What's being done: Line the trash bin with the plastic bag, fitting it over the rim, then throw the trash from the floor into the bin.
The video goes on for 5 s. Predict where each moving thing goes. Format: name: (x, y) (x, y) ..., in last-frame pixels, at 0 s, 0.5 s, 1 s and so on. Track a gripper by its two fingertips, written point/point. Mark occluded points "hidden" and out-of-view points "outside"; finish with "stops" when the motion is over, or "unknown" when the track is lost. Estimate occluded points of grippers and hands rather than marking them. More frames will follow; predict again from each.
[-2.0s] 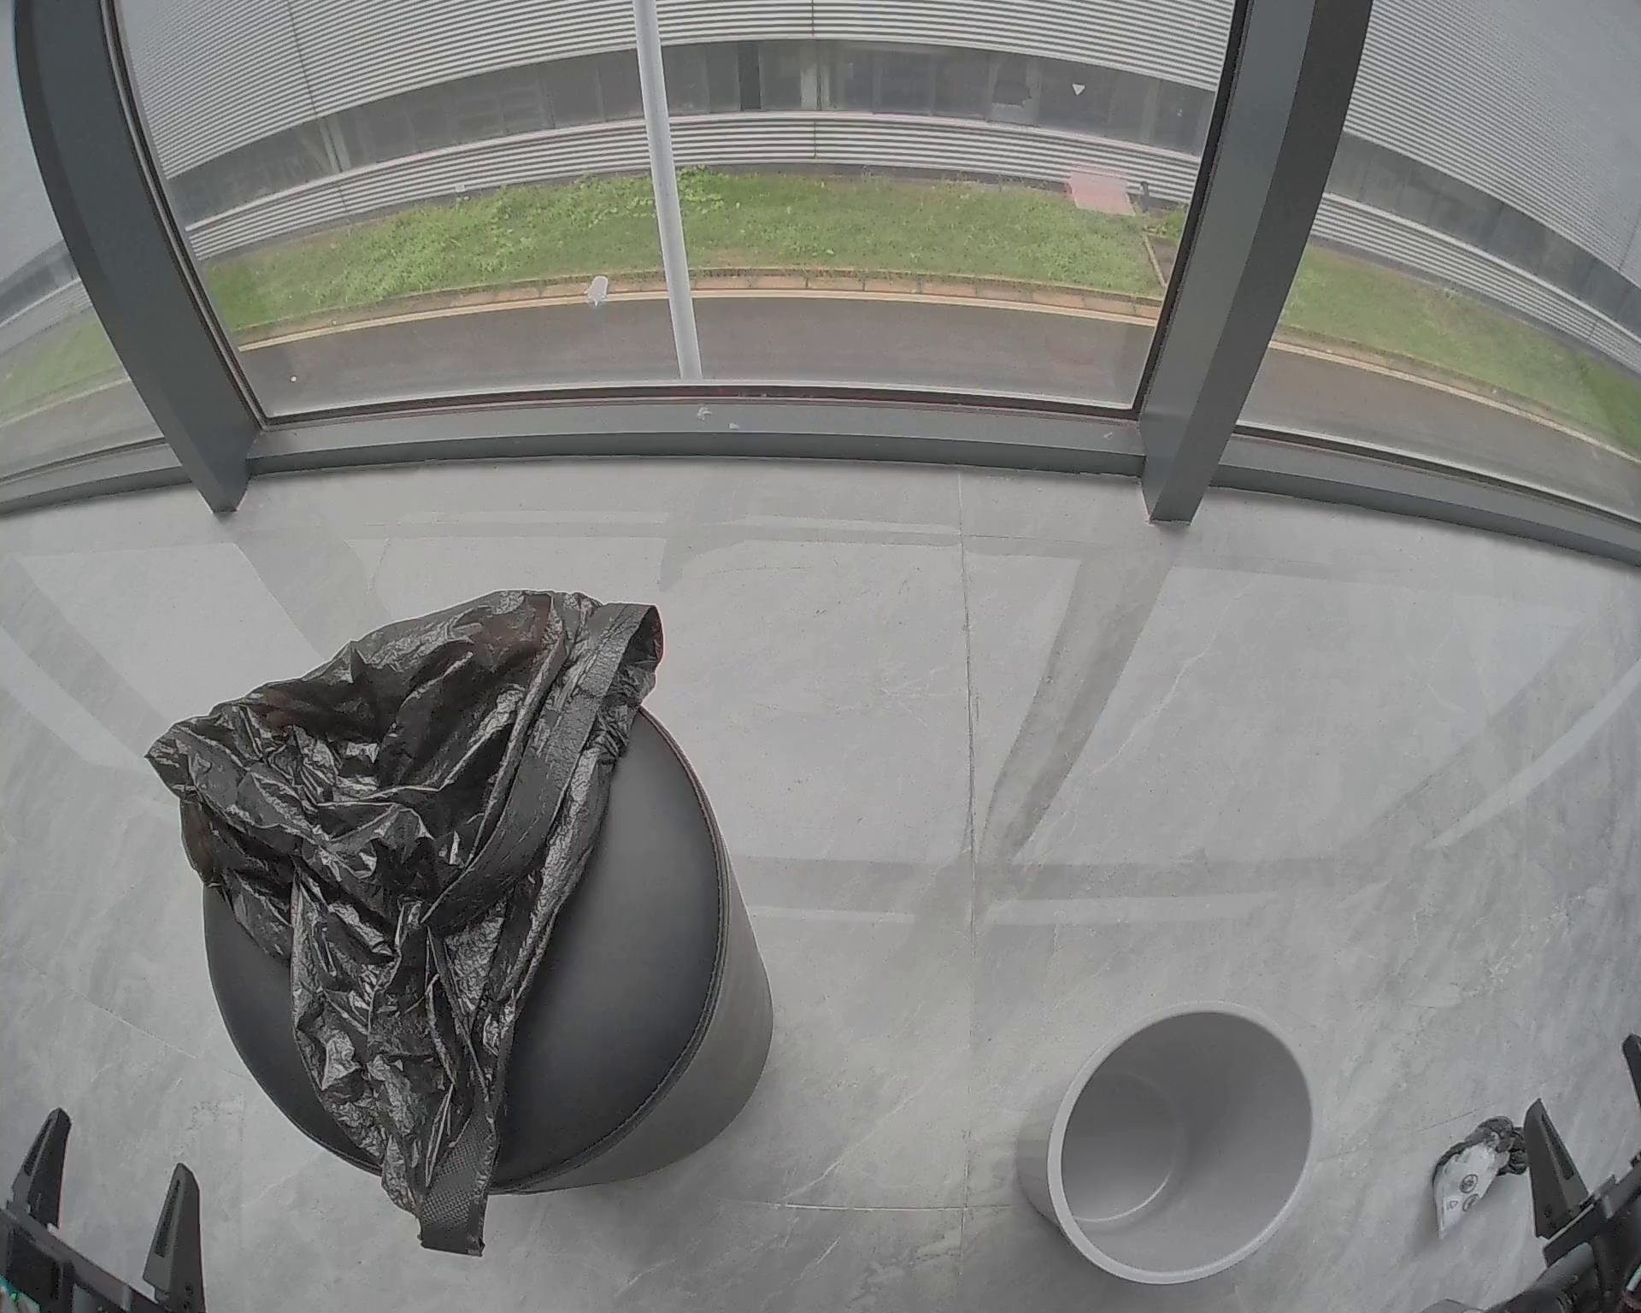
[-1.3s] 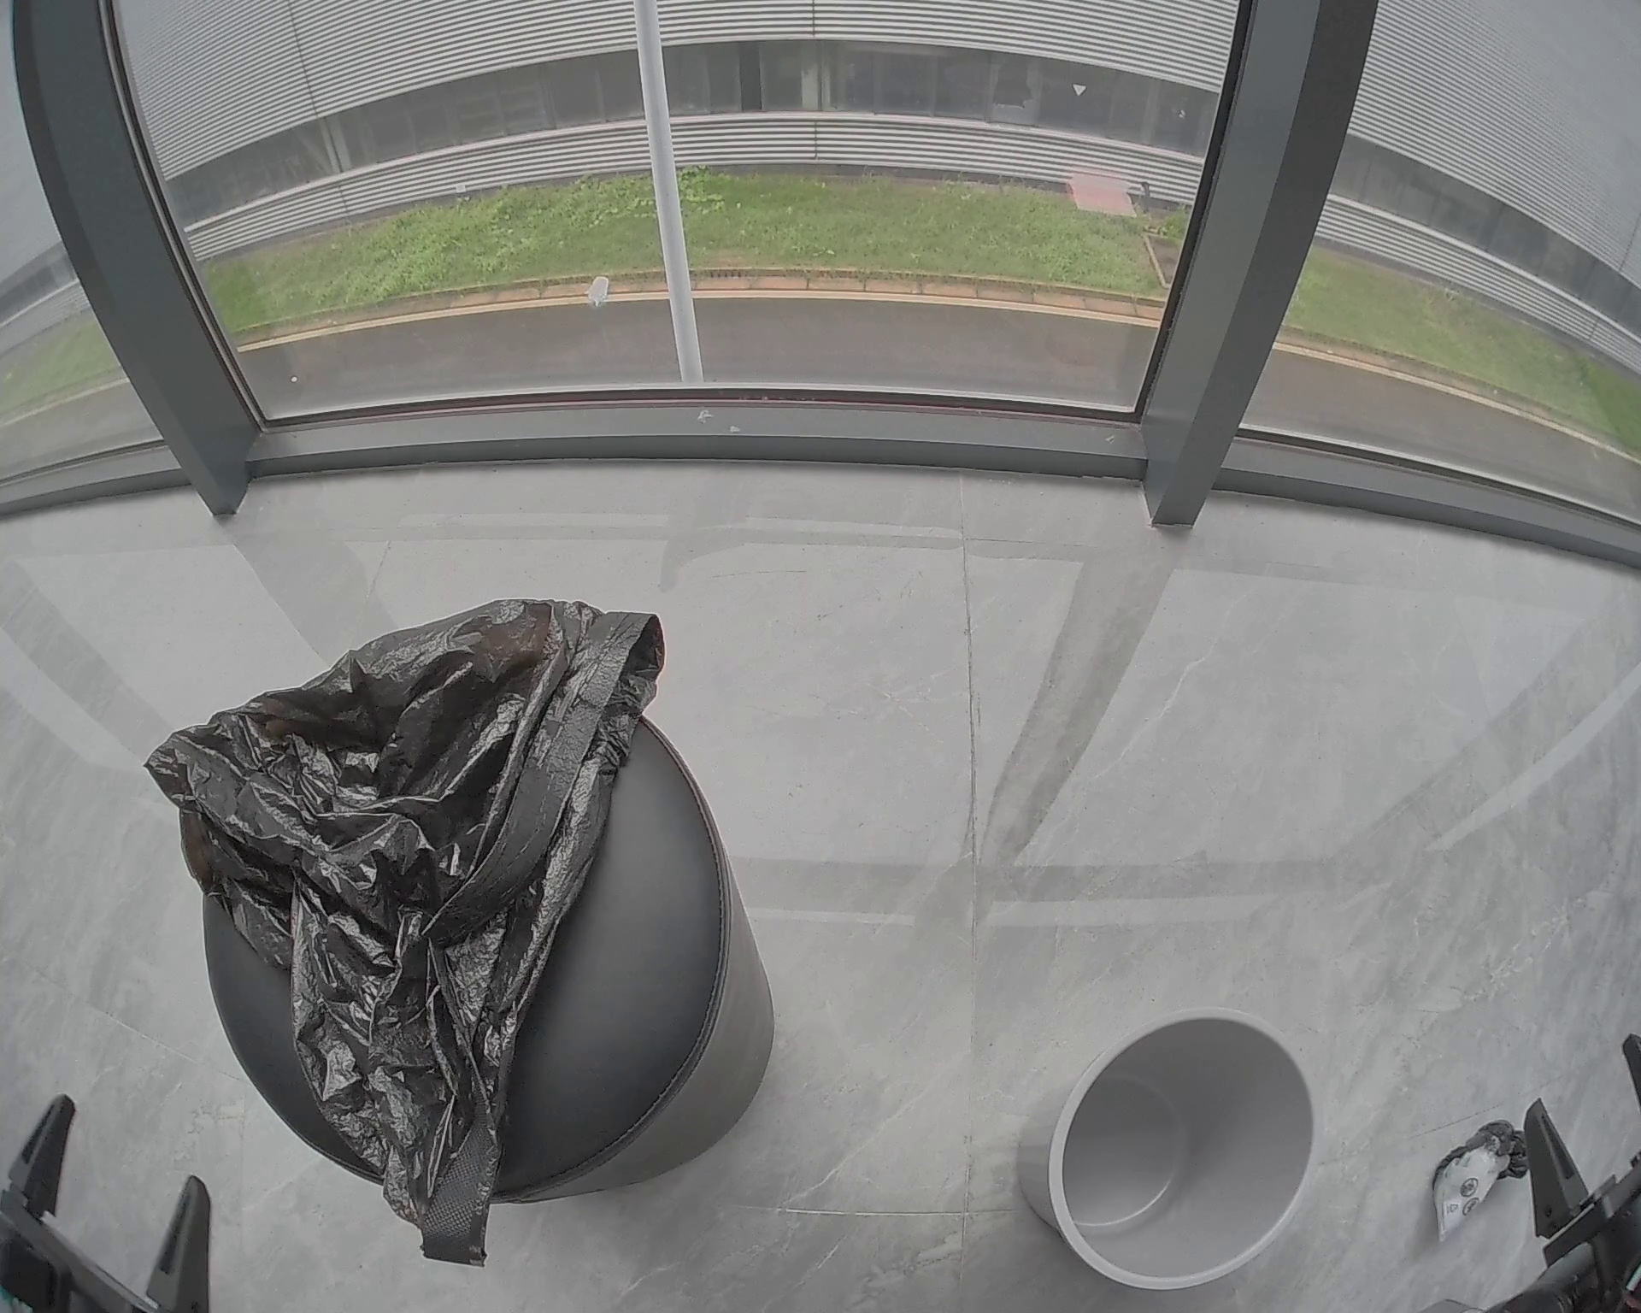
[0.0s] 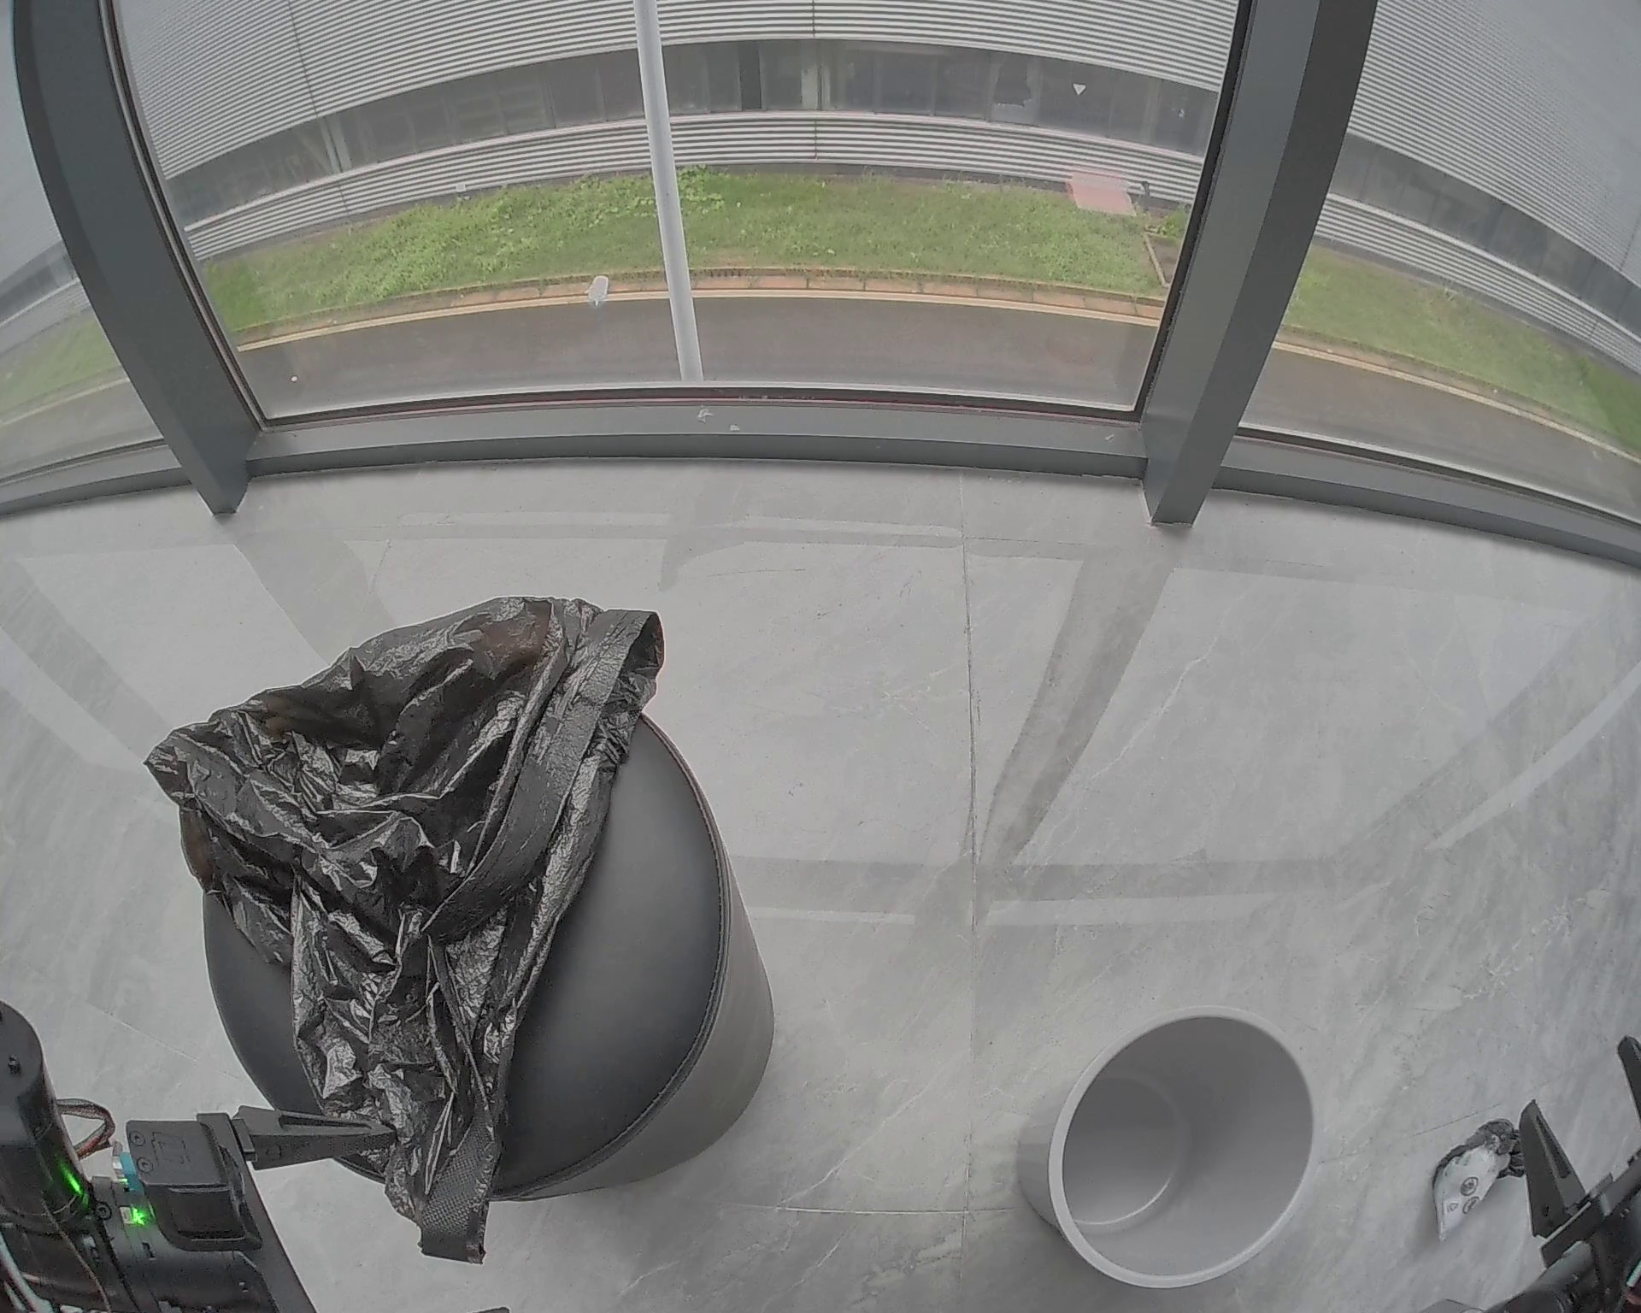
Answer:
black plastic bag: (418, 849) (418, 843) (418, 839) (418, 836) (415, 822) (405, 793) (370, 757) (332, 743) (367, 774) (389, 842) (356, 917)
robot's left gripper: (397, 1145)/outside (416, 1111)/(526, 1272) (416, 1069)/(530, 1211) (462, 1118)/(469, 1126) (409, 1024)/(415, 1030) (320, 1024)/(327, 1031) (190, 716)/(197, 725) (141, 608)/(147, 618) (200, 691)/(208, 701) (299, 912)/(306, 921) (188, 1184)/(194, 1192)
robot's right gripper: (1543, 1101)/(1631, 1041) (1544, 1099)/(1633, 1040) (1548, 1100)/(1636, 1039) (1548, 1100)/(1636, 1039) (1546, 1101)/(1634, 1039) (1484, 1145)/(1577, 1062) (1478, 1158)/(1573, 1062) (1532, 1111)/(1622, 1019) (1579, 865)/outside (1309, 608)/(1396, 543) (1020, 539)/(1122, 470)

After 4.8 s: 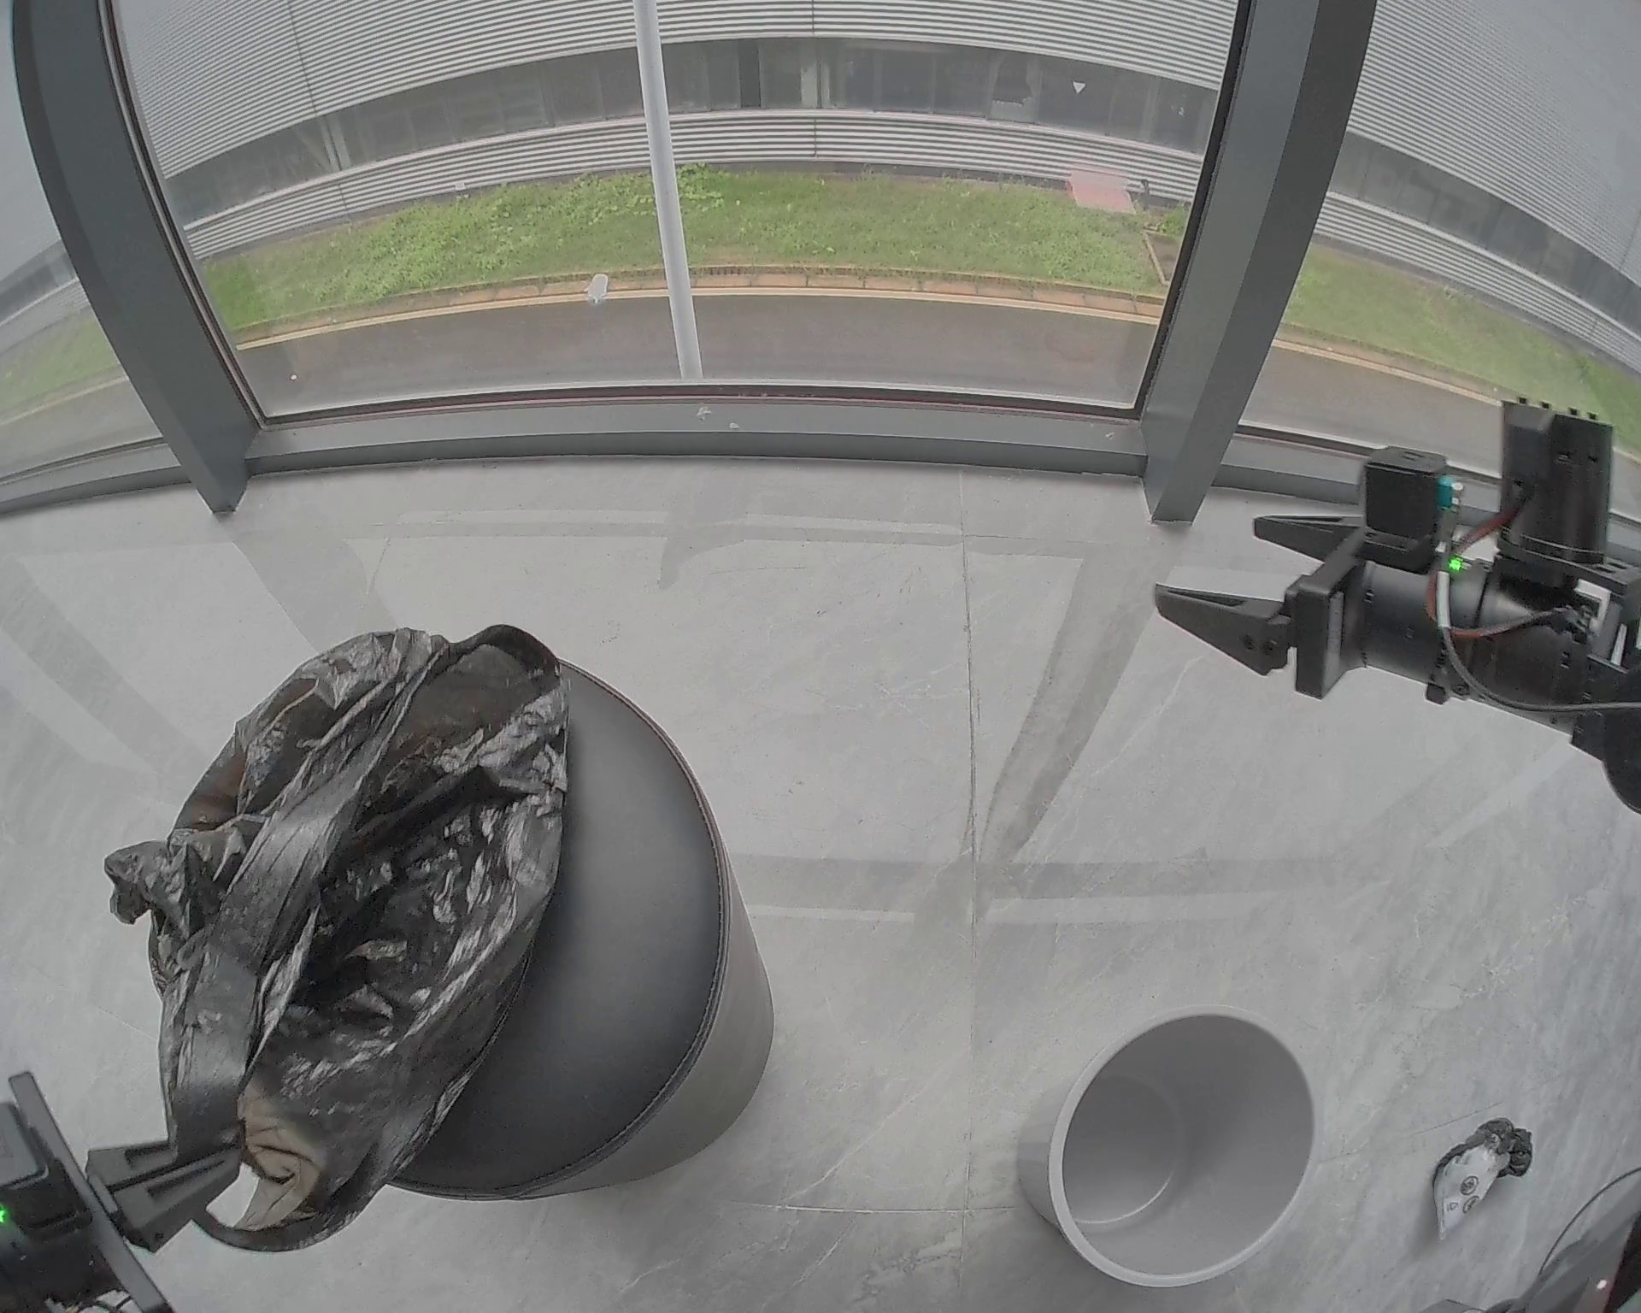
black plastic bag: (356, 916) (354, 919) (352, 922) (373, 932) (399, 943) (426, 954) (420, 970) (436, 958) (466, 927) (497, 896) (528, 932)
robot's left gripper: (233, 1150)/(239, 1159) (164, 1151)/(171, 1159) (233, 1050)/(240, 1059) (368, 995)/(375, 1007) (403, 1028)/(410, 1042) (454, 1155)/(460, 1170) (458, 1226)/(464, 1240) (421, 1213)/(427, 1227) (357, 948)/(364, 963) (559, 733)/(566, 752) (595, 817)/(602, 842)
robot's right gripper: (1155, 580)/(1249, 515) (796, 619)/(901, 516) (670, 674)/(775, 556) (561, 756)/(659, 621) (575, 803)/(666, 670) (559, 801)/(645, 658) (527, 817)/(598, 668) (540, 842)/(603, 679) (567, 745)/(647, 593) (630, 640)/(721, 505) (635, 722)/(711, 582)

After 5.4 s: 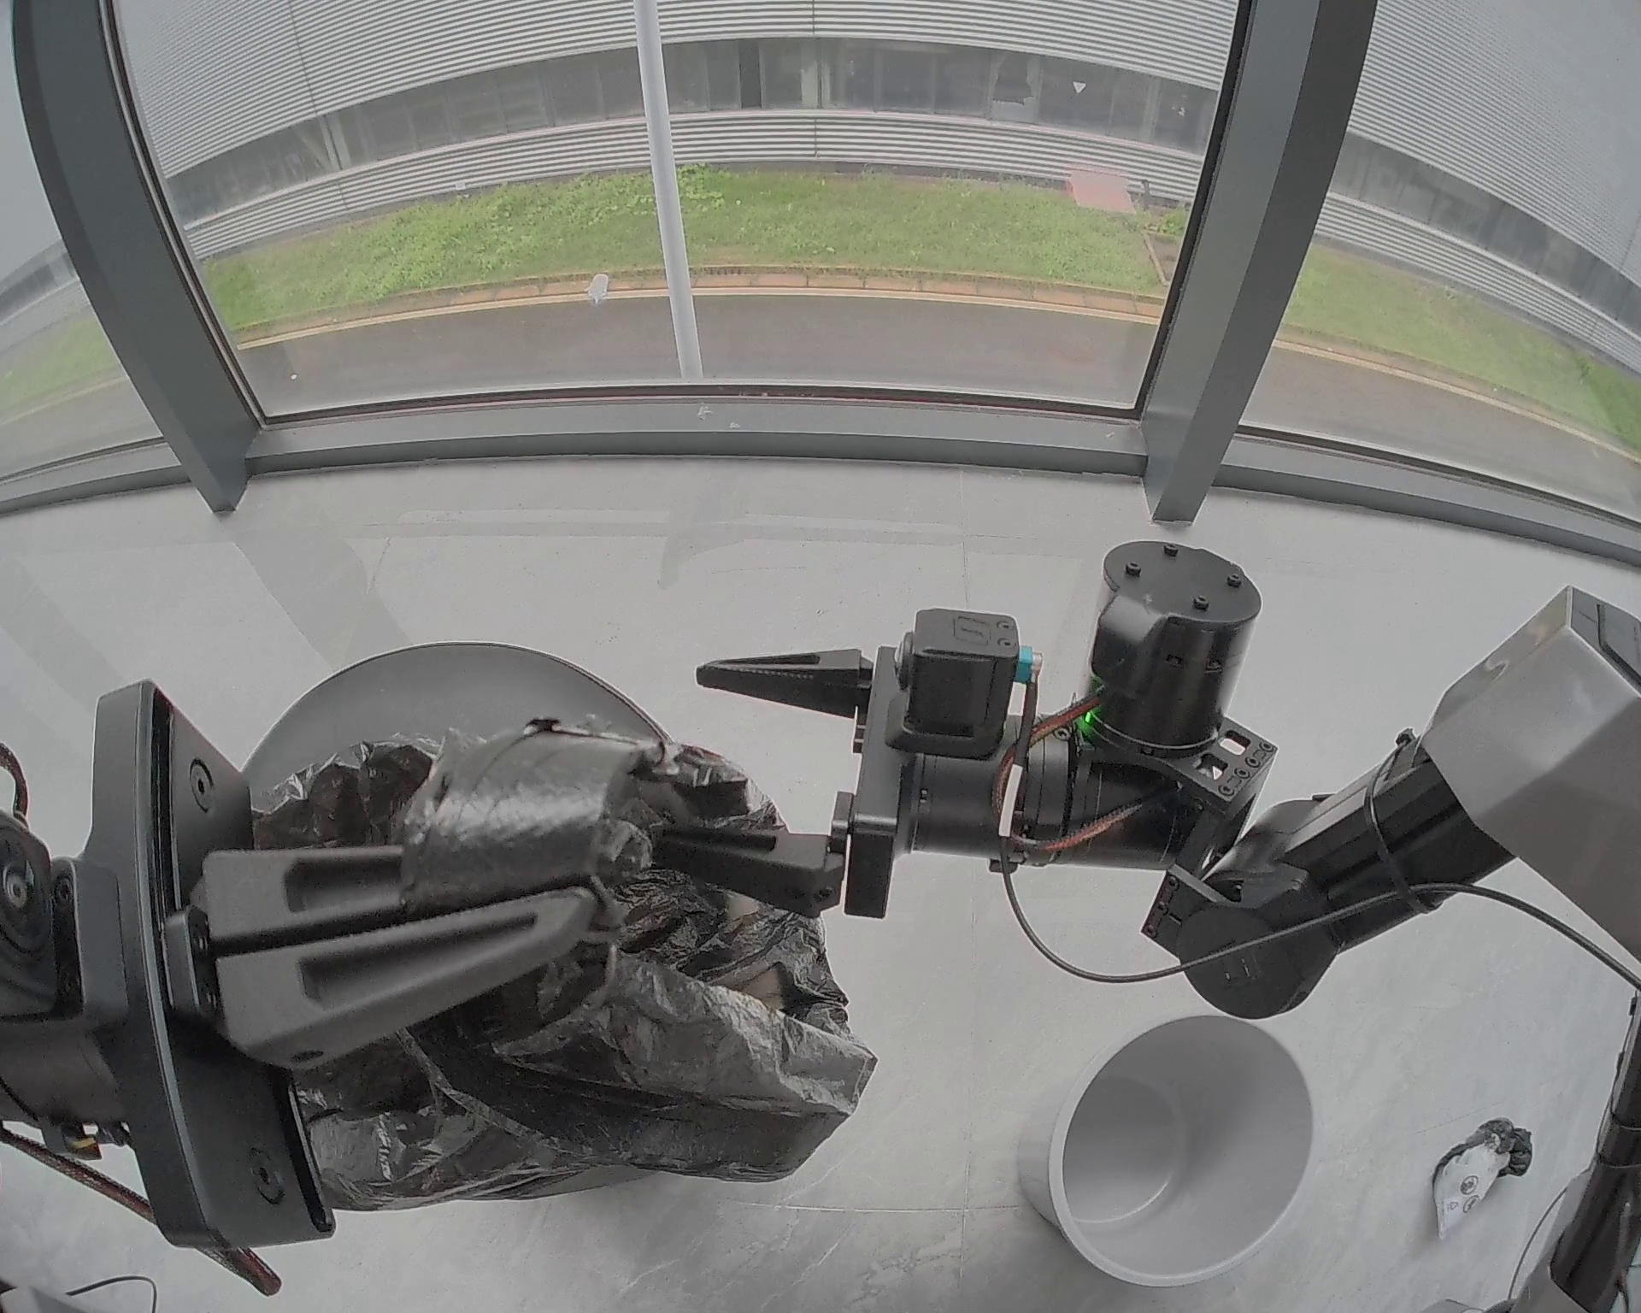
black plastic bag: (554, 975) (546, 959) (627, 878) (707, 796) (817, 730) (914, 735) (996, 745) (1031, 742) (1036, 835) (1049, 869) (1048, 889)
robot's left gripper: (586, 892)/(593, 916) (574, 872)/(581, 897) (546, 824)/(553, 848) (477, 671)/(483, 688) (590, 527)/(597, 540) (642, 496)/(648, 505) (651, 581)/(656, 588) (722, 660)/(726, 667) (733, 724)/(736, 732) (745, 781)/(748, 789) (773, 812)/(776, 819)
robot's right gripper: (642, 827)/(707, 673) (627, 912)/(681, 760) (683, 820)/(689, 803) (851, 743)/(853, 737) (1045, 618)/(1046, 613) (1174, 602)/(1173, 599) (1260, 583)/(1263, 580) (1247, 578)/(1250, 573) (1237, 673)/(1240, 669) (1254, 703)/(1256, 698) (1257, 752)/(1259, 747)

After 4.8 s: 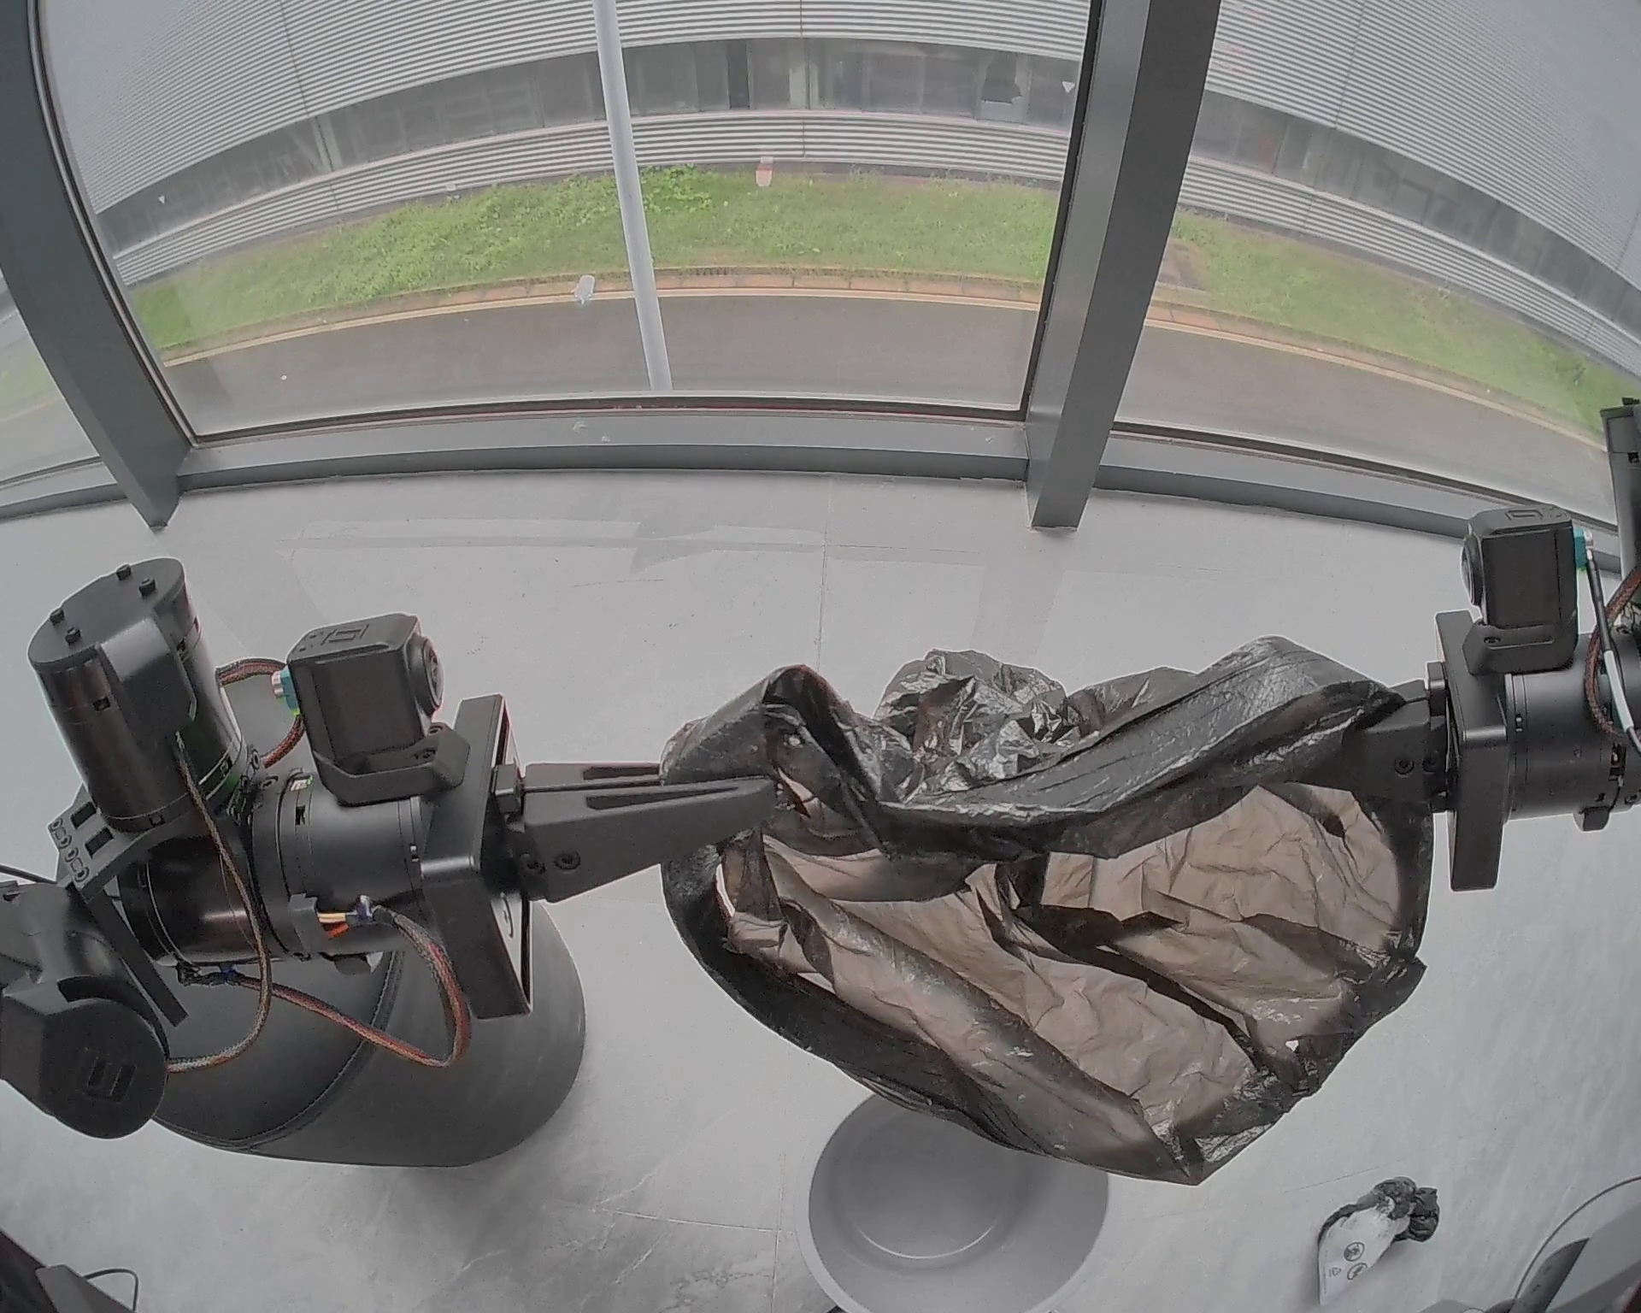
black plastic bag: (1056, 890) (1035, 889) (1013, 888) (990, 910) (959, 939) (959, 980) (921, 1006) (882, 1033) (846, 1048) (815, 1047) (789, 1046)
robot's left gripper: (767, 800)/(770, 807) (773, 811)/(776, 819) (700, 824)/(703, 830) (687, 880)/(690, 886) (664, 898)/(667, 903) (671, 920)/(673, 926) (677, 998)/(680, 1003) (659, 1067)/(662, 1072) (638, 1024)/(641, 1027) (623, 1056)/(626, 1058) (593, 1070)/(595, 1072)
robot's right gripper: (1253, 739)/(1255, 734) (1263, 752)/(1264, 747) (1247, 752)/(1249, 748) (1195, 795)/(1196, 791) (1167, 835)/(1169, 831) (1150, 874)/(1152, 869) (1117, 955)/(1119, 951) (1056, 999)/(1058, 994) (981, 1003)/(983, 999) (932, 997)/(934, 994) (885, 992)/(887, 989)

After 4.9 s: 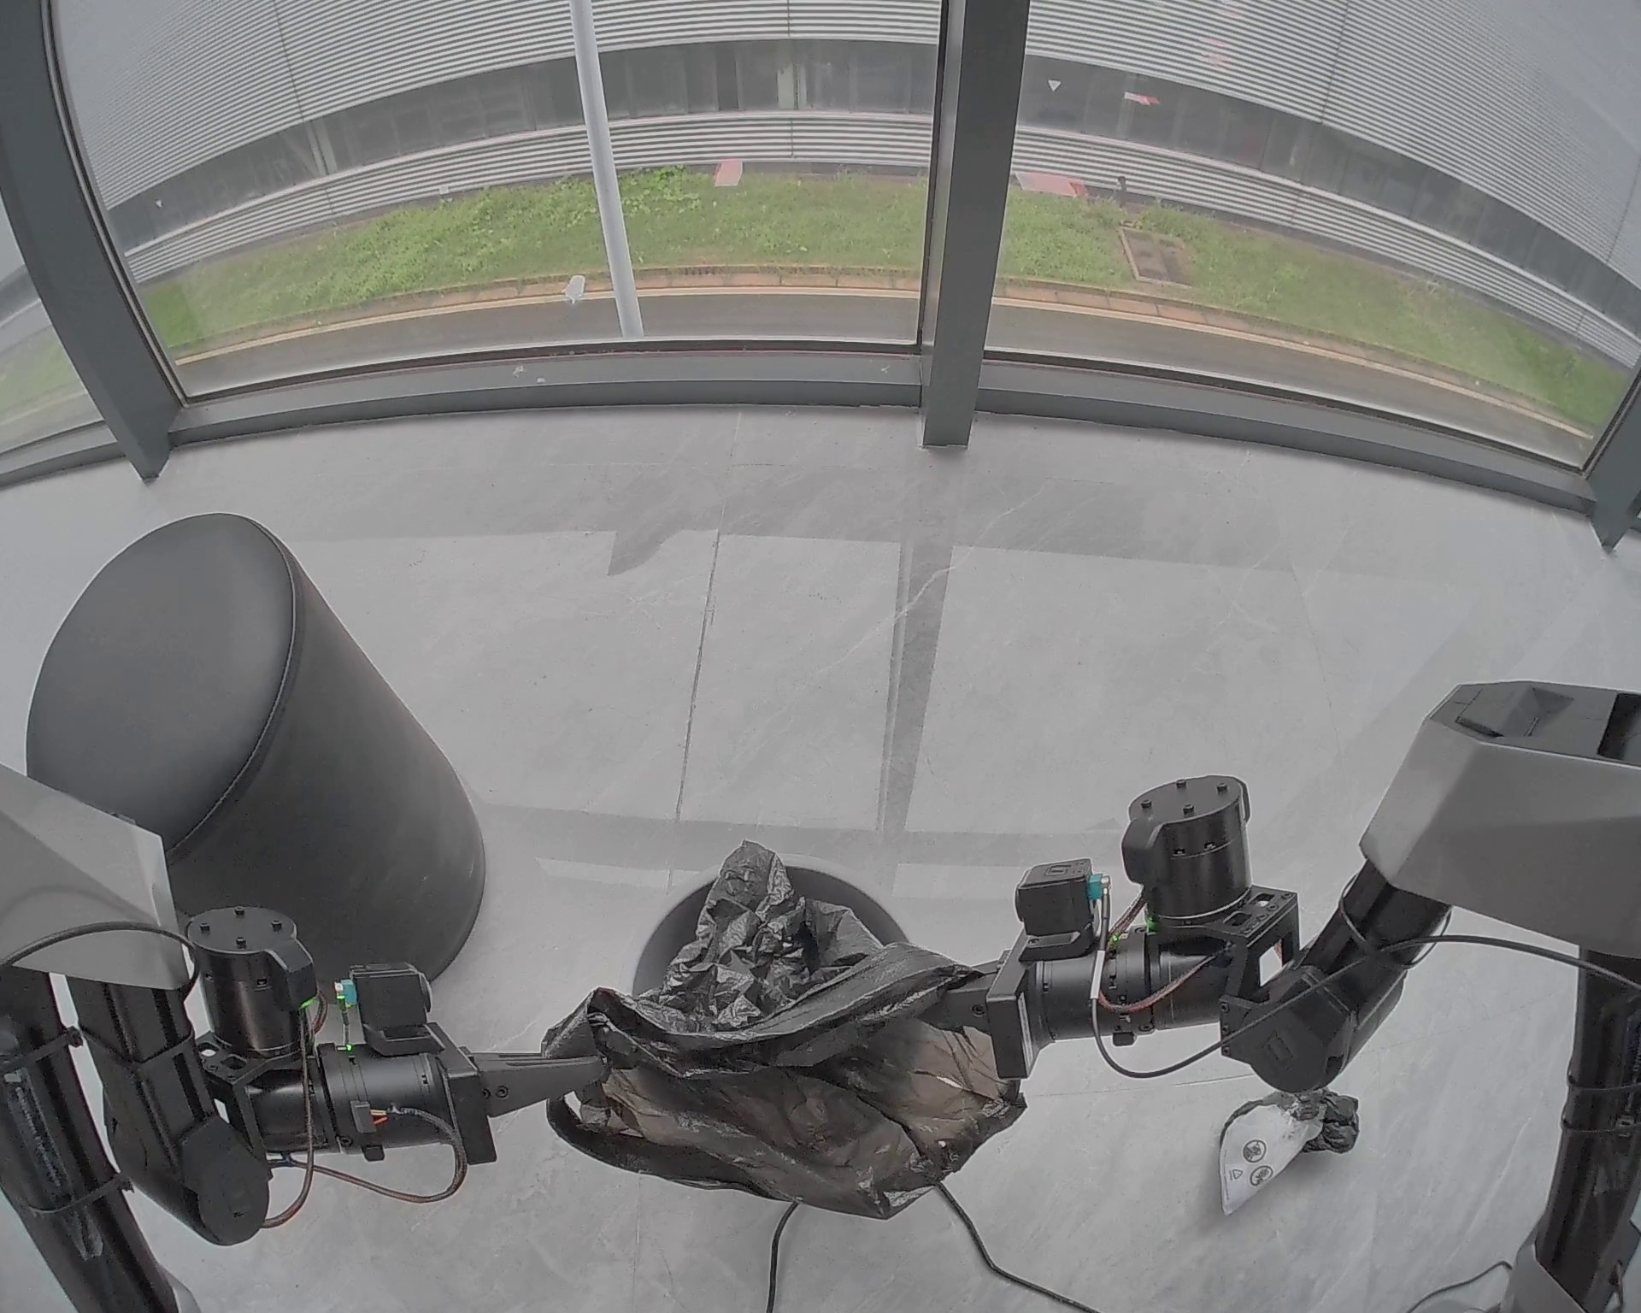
black plastic bag: (790, 1046) (784, 1043) (779, 1040) (772, 1033) (772, 1021) (772, 1005) stops
robot's left gripper: (595, 1071)/(598, 1073) (573, 1044)/(576, 1045) (592, 1001)/(596, 1002) (586, 994)/(589, 995) (589, 969)/(593, 970) (590, 943)/(594, 944) stops
robot's right gripper: (888, 991)/(891, 988) (880, 993)/(883, 990) (872, 970)/(874, 966) (858, 939)/(861, 936) (861, 924)/(876, 908) (883, 889)/(946, 832) (879, 892)/(945, 830) (874, 957)/(936, 878) (868, 888)/(874, 879) (873, 841)/(876, 838) (871, 879)/(888, 858)

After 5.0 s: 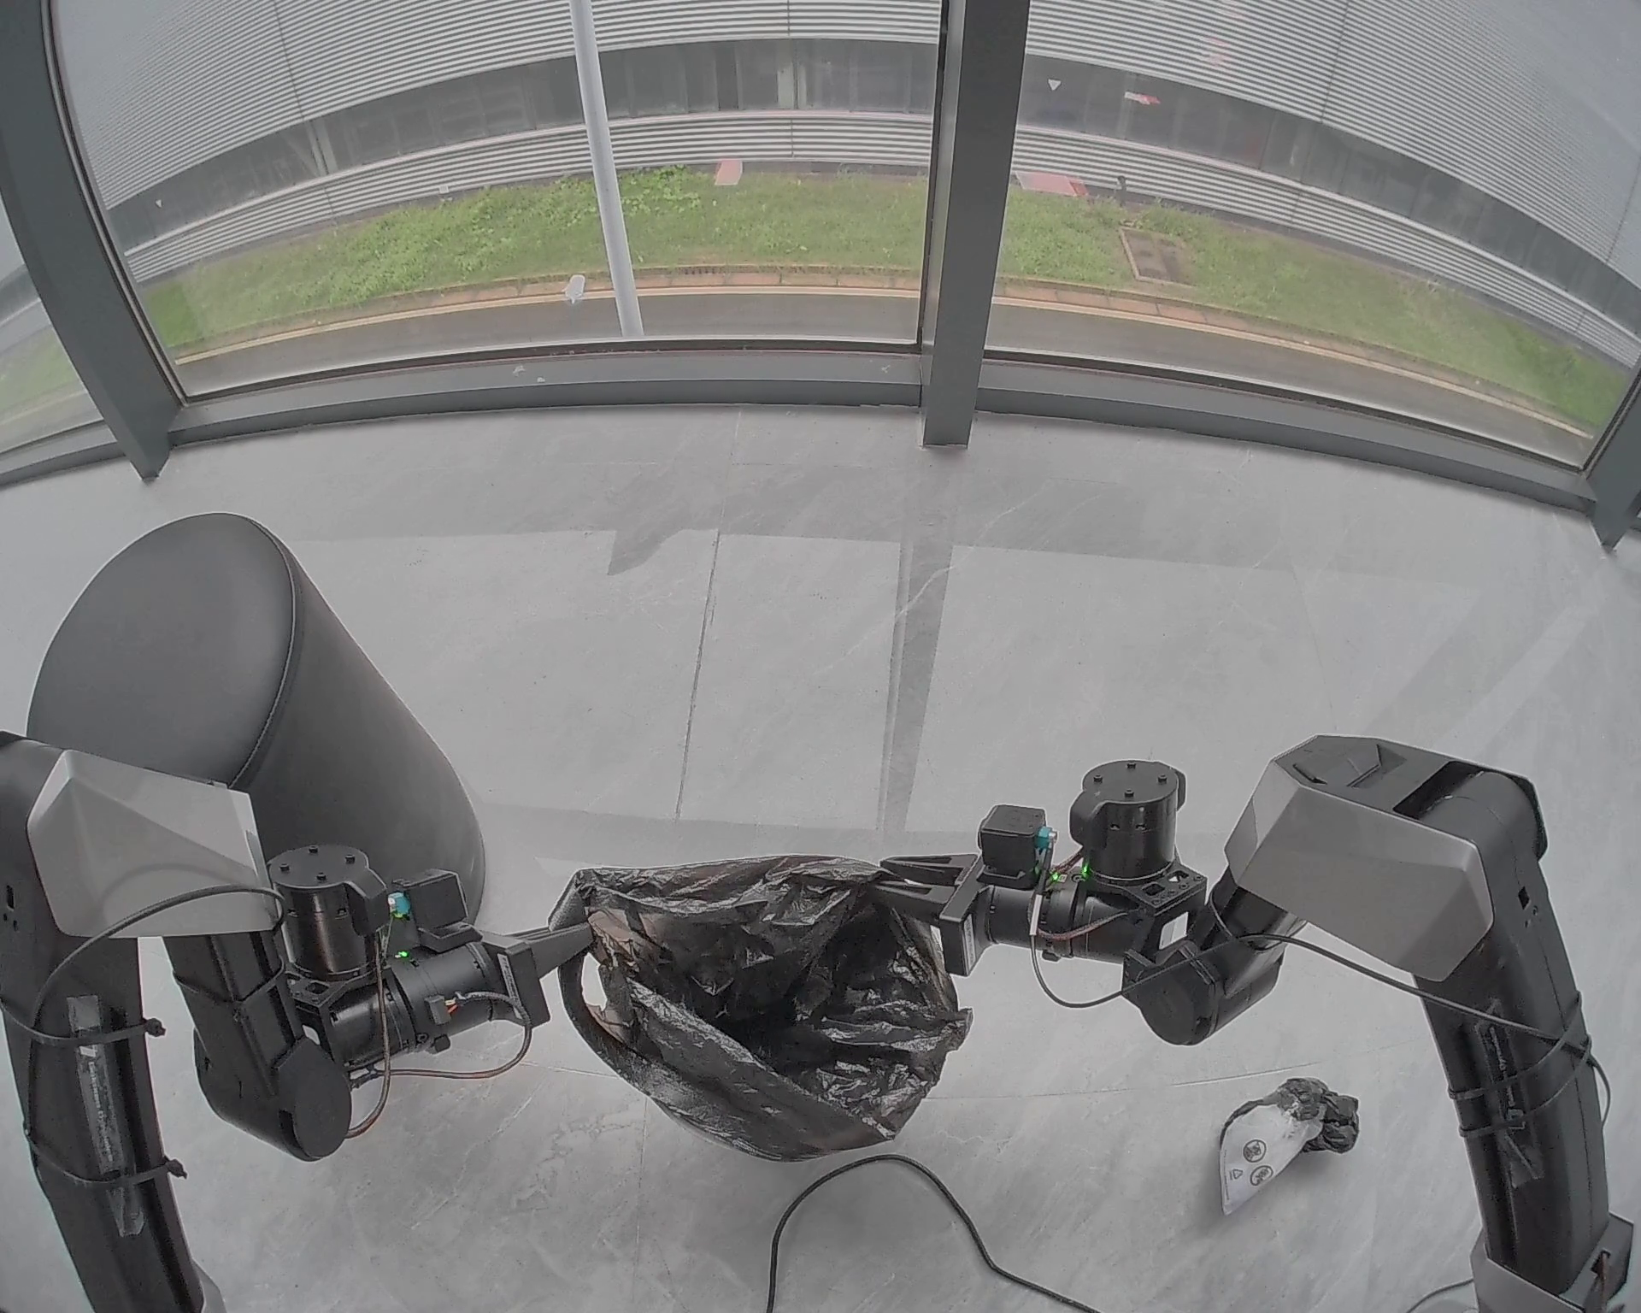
black plastic bag: (767, 998) (767, 1000) (765, 993) (763, 988) (765, 989) (759, 951) (752, 921) stops
robot's left gripper: (587, 937)/(591, 938) (588, 977)/(592, 978) (597, 954)/(601, 954) (533, 993)/(625, 999) (530, 1000)/(631, 1014) (551, 1037)/(652, 1058) (553, 1040)/(659, 1064) (551, 1035)/(657, 1057) (547, 1024)/(654, 1045) (536, 1012)/(645, 1032) (544, 986)/(652, 1009)
robot's right gripper: (871, 879)/(888, 858) (867, 851)/(935, 779) (859, 843)/(928, 773) (860, 838)/(930, 767) (877, 845)/(947, 772) (885, 885)/(955, 809) (828, 920)/(890, 829) (731, 1018)/(786, 916) (719, 1018)/(773, 921) (716, 1021)/(765, 915) (731, 983)/(784, 878)

